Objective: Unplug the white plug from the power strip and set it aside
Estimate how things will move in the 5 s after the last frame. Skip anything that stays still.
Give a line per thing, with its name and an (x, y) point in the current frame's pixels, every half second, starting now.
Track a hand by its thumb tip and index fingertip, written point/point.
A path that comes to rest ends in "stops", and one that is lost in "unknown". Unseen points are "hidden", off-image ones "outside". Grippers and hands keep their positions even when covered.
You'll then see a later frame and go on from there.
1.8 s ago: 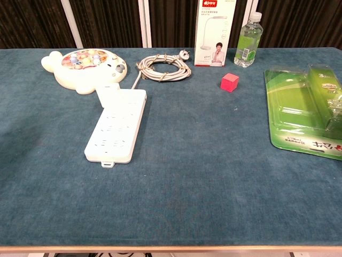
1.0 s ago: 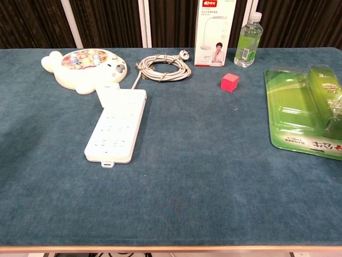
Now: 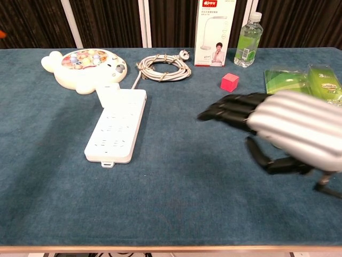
left robot hand: (0, 96)/(5, 36) (43, 86)/(64, 26) (65, 86)/(88, 30) (71, 87)/(94, 33) (75, 89)/(96, 37) (79, 92)/(100, 41) (84, 96)/(105, 48) (90, 101)/(110, 58) (101, 105)/(119, 74) (104, 109)/(126, 84) (107, 113)/(128, 91)
right robot hand: (248, 139)/(198, 117) (190, 154)/(147, 134) (154, 164)/(116, 144) (136, 170)/(102, 153) (126, 164)/(95, 147) (121, 163)/(93, 146) (120, 166)/(94, 150) (120, 167)/(95, 151) stops

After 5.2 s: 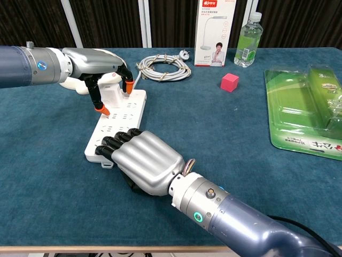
white plug adapter: (110, 96) (110, 96) (110, 96) (110, 96) (110, 96) (112, 94) (111, 95) (111, 93) (113, 90) (117, 79) (110, 73)
left robot hand: (108, 115)/(129, 93) (106, 110)/(129, 90) (104, 112)/(123, 95) (111, 106)/(123, 96) (113, 104)/(124, 96) (115, 102)/(126, 93) (113, 100)/(123, 91) (114, 97)/(122, 88) (117, 92)/(125, 83) (119, 80)/(125, 72) (112, 73)/(117, 64)
right robot hand: (121, 170)/(96, 152) (121, 170)/(96, 152) (122, 170)/(97, 152) (122, 171)/(97, 153) (122, 171)/(97, 153) (123, 171)/(97, 153) (123, 172)/(97, 154) (123, 173)/(97, 154) (123, 174)/(97, 154) (124, 172)/(99, 152) (131, 160)/(109, 144)

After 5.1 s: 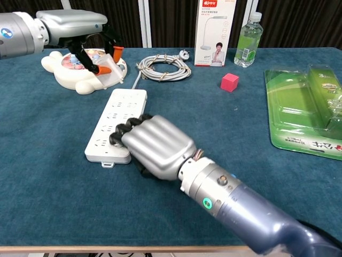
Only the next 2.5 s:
white plug adapter: (108, 71) (83, 83) (57, 111) stops
left robot hand: (111, 71)/(115, 62) (86, 85)/(91, 76) (60, 102)/(82, 70) (32, 108)/(52, 55) (2, 123)/(20, 58) outside
right robot hand: (132, 157)/(111, 142) (163, 101)/(142, 92) (204, 104)/(178, 66) (274, 100)/(256, 48) (324, 109)/(314, 50) outside

